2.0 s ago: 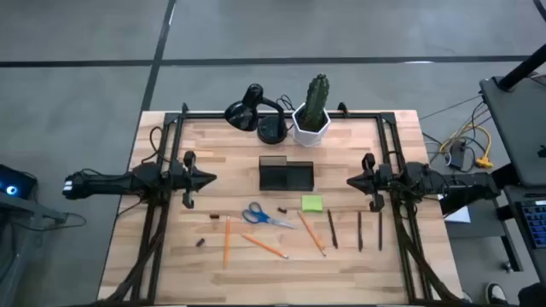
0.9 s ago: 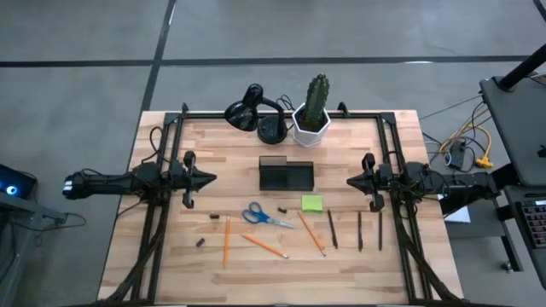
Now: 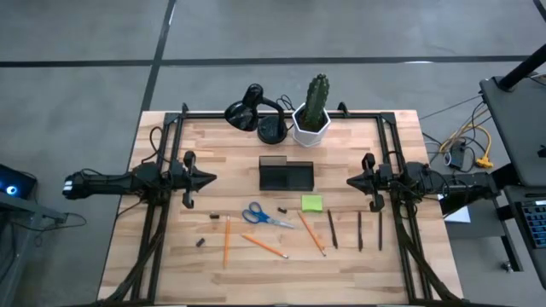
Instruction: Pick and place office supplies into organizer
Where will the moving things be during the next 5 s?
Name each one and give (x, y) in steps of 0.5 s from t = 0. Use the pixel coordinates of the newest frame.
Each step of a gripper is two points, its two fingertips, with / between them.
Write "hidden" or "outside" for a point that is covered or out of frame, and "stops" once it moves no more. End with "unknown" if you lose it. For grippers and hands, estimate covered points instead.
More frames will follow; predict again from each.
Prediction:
robot's left gripper: (217, 178)/(217, 178) (217, 178)/(217, 178) (217, 178)/(217, 178) (217, 178)/(217, 178) (214, 173)/(214, 173) (202, 153)/(202, 154) (200, 145)/(197, 150) (212, 141)/(212, 148) (212, 140)/(211, 148) (214, 142)/(214, 149) (220, 145)/(220, 151)
robot's right gripper: (346, 182)/(346, 182) (346, 182)/(346, 182) (346, 182)/(346, 182) (346, 181)/(346, 181) (352, 175)/(352, 175) (359, 156)/(359, 156) (359, 150)/(358, 146) (340, 158)/(341, 153) (326, 171)/(328, 165) (325, 187)/(325, 181) (319, 212)/(318, 204)

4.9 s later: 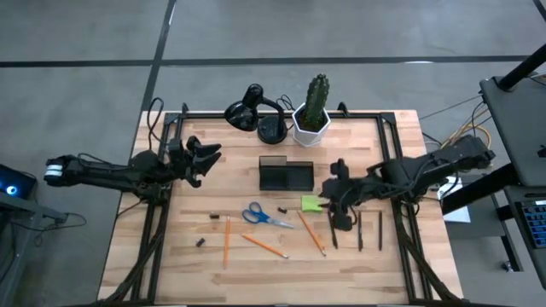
robot's right gripper: (319, 207)/(319, 199) (315, 220)/(315, 213) (313, 222)/(312, 215) (309, 215)/(309, 208) (311, 214)/(311, 207) (312, 213)/(311, 206) (311, 210)/(311, 207) (311, 208)/(311, 208) (310, 208)/(310, 208) (306, 206)/(306, 206) (305, 204)/(305, 204)

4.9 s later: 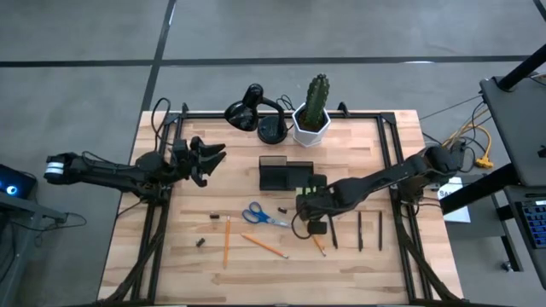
green sticky note pad: (306, 196) (303, 194) (300, 186) (298, 179) (299, 175) (299, 173) (299, 171) (299, 173) hidden hidden hidden
robot's right gripper: (306, 205)/(306, 205) (303, 203)/(303, 203) (301, 196)/(301, 196) (296, 187)/(296, 187) (299, 184)/(299, 184) (297, 181)/(297, 181) (297, 177)/(297, 177) (298, 183)/(298, 183) stops

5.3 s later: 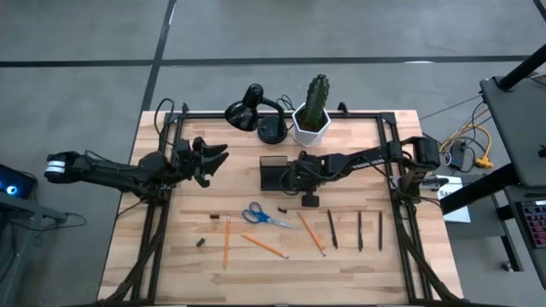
robot's right gripper: (300, 185)/(300, 185) (298, 185)/(298, 185) (298, 186)/(298, 186) (299, 186)/(299, 186) (299, 188)/(299, 184) (299, 187)/(300, 180) (296, 183)/(300, 179) (310, 198)/(316, 193) (323, 212)/(329, 208) (328, 216)/(335, 214) (327, 218)/(334, 217)

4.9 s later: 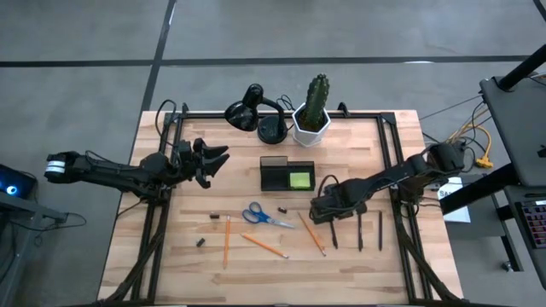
black pen: (333, 229) (333, 229) (333, 229) (333, 229) (333, 229) (334, 230) (329, 231) (319, 228) (307, 217) (291, 199) (279, 179)
robot's right gripper: (329, 218)/(336, 216) (325, 214)/(332, 213) (325, 220)/(332, 218) (326, 221)/(333, 220) (329, 223)/(331, 222) (330, 224)/(331, 224) (325, 225)/(326, 225) (314, 221)/(314, 221) (301, 209)/(301, 209) (284, 191)/(285, 190) (276, 173)/(276, 172)

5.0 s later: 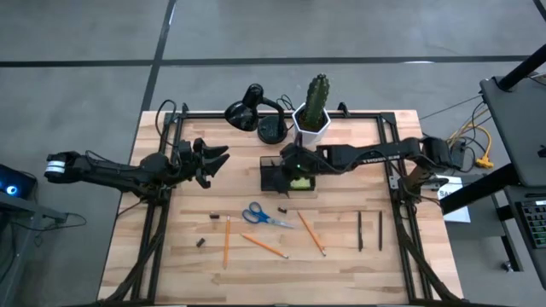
black pen: (279, 179) (271, 164) (269, 156) (267, 150) (267, 147) (267, 145) (271, 148) (275, 150) (279, 156) (280, 159) (281, 160)
robot's right gripper: (276, 173)/(276, 172) (268, 156)/(268, 156) (263, 145)/(263, 145) (264, 145)/(264, 144) (263, 144)/(264, 143) (265, 144)/(265, 143) (268, 148)/(269, 148) (272, 147)/(272, 147) (276, 151)/(276, 150) stops

